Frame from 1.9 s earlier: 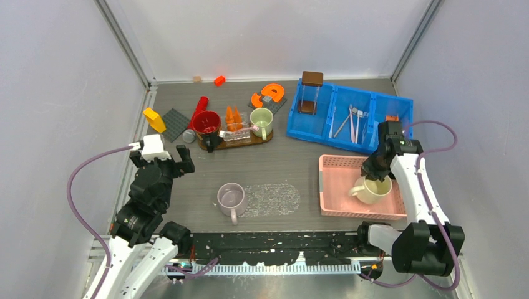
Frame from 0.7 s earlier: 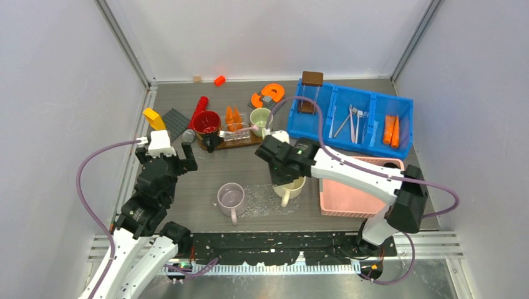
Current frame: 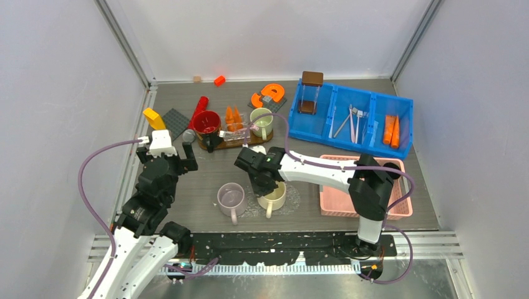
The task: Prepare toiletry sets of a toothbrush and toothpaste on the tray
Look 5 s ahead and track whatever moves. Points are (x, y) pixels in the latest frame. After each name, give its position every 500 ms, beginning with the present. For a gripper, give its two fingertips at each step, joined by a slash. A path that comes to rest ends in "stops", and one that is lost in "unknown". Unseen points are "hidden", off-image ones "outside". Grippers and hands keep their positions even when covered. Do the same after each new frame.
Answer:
pale yellow mug: (271, 197) (268, 199) (267, 199) (267, 198) (266, 199) (264, 202) (263, 202) (260, 204) stops
robot's right gripper: (260, 195)/(261, 195) (250, 196)/(259, 193) (267, 187)/(280, 184) (275, 189)/(283, 187) (278, 189)/(279, 189) (275, 191)/(277, 190) (274, 193)/(275, 192) (271, 195)/(273, 194) (271, 197)/(273, 196) (272, 197)/(274, 197) (266, 190)/(282, 185)

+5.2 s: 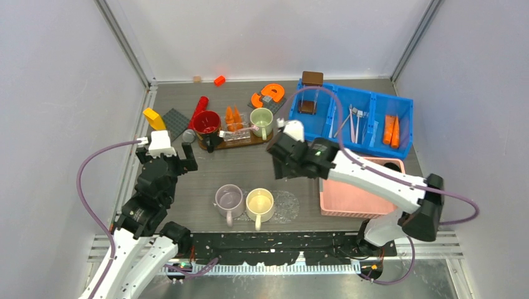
small dark metal cup: (387, 173) hidden (387, 173) (386, 172) (384, 167) (382, 162) (368, 156) (337, 161) (303, 178) (285, 192) (284, 200)
robot's right gripper: (280, 171)/(298, 168) (351, 148)/(370, 153) (389, 158)/(405, 170) (392, 168)/(400, 182) (389, 176)/(391, 182) (390, 176)/(391, 177) (379, 160)/(380, 161) (344, 164)/(346, 165) (303, 181)/(305, 181) (294, 192)/(296, 192) (292, 199)/(294, 199)

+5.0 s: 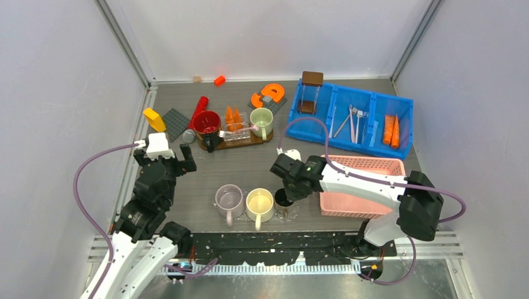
robot's right gripper: (292, 199)/(294, 198) (293, 201)/(295, 201) (290, 201)/(298, 199) (292, 197)/(295, 196) (293, 197)/(296, 197) (288, 188)/(304, 185) (302, 151)/(323, 152) (335, 122)/(354, 130) (348, 117)/(365, 128) (345, 117)/(362, 128) (342, 106)/(360, 116)

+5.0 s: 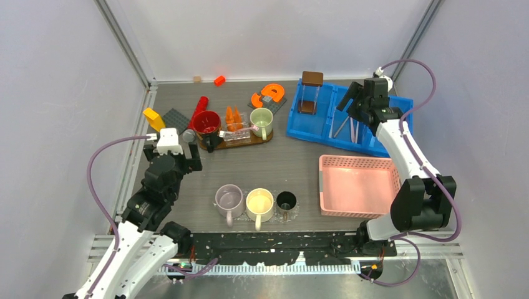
pink toothbrush: (352, 124) (352, 124) (352, 124) (352, 124) (352, 124) (354, 117) (357, 107) (332, 111) (298, 118) (273, 136) (264, 137)
robot's left gripper: (168, 151)/(196, 149) (170, 151)/(198, 149) (171, 151)/(199, 150) (172, 151)/(200, 150) (172, 151)/(200, 150) (172, 151)/(200, 150) (169, 151)/(197, 149) (177, 150)/(205, 151) (204, 144)/(228, 152) (238, 133)/(253, 141) (257, 123)/(264, 127)
robot's right gripper: (341, 106)/(360, 116) (343, 109)/(359, 117) (343, 102)/(358, 110) (346, 117)/(357, 121) (349, 123)/(357, 126) (350, 125)/(353, 126) (359, 105)/(362, 106) (332, 100)/(335, 100) (297, 118)/(300, 117) (272, 138)/(274, 137) (262, 140)/(264, 139)

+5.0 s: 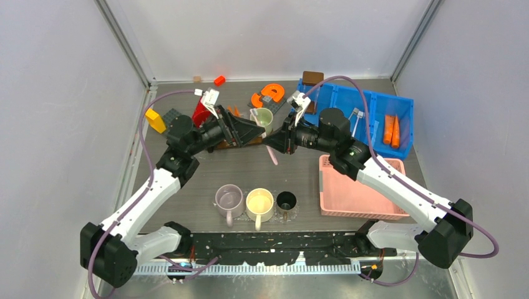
pink toothbrush: (264, 137) (262, 138) (248, 147) (229, 160) (221, 173) (220, 181) (220, 188) (220, 192) stops
robot's left gripper: (256, 123)/(264, 128) (263, 123)/(264, 124) (251, 132)/(252, 133) (226, 149)/(227, 149) (219, 162)/(220, 163) (215, 172)/(218, 172) (199, 180)/(216, 177) (177, 173)/(198, 168) (174, 148)/(202, 150) (173, 146)/(201, 148) (168, 145)/(197, 146)
robot's right gripper: (263, 141)/(265, 139) (261, 141)/(262, 139) (263, 146)/(275, 134) (279, 143)/(295, 132) (287, 145)/(306, 136) (291, 148)/(311, 139) (298, 146)/(319, 139) (319, 133)/(345, 132) (350, 120)/(371, 128) (350, 117)/(362, 122) (351, 125)/(360, 128)

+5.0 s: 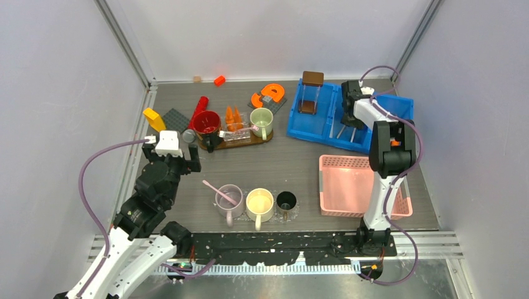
white toothbrush: (356, 126) (352, 126) (354, 124) (358, 114) (331, 112) (296, 126) (274, 146) (268, 153) (258, 149) (250, 156) (244, 174)
robot's left gripper: (168, 145)/(197, 146) (170, 145)/(198, 147) (170, 145)/(198, 147) (171, 145)/(199, 147) (179, 138)/(207, 143) (206, 135)/(230, 141) (238, 134)/(256, 137) (251, 132)/(263, 131) (259, 133)/(261, 132) (248, 138)/(251, 138) (239, 157)/(241, 158)
robot's right gripper: (351, 126)/(360, 129) (351, 127)/(355, 130) (354, 125)/(356, 126) (361, 114)/(362, 115) (329, 113)/(331, 113) (295, 128)/(297, 127) (275, 147)/(277, 146) (268, 155)/(269, 154) (266, 157)/(270, 153) (267, 161)/(286, 144) (286, 152)/(309, 140)

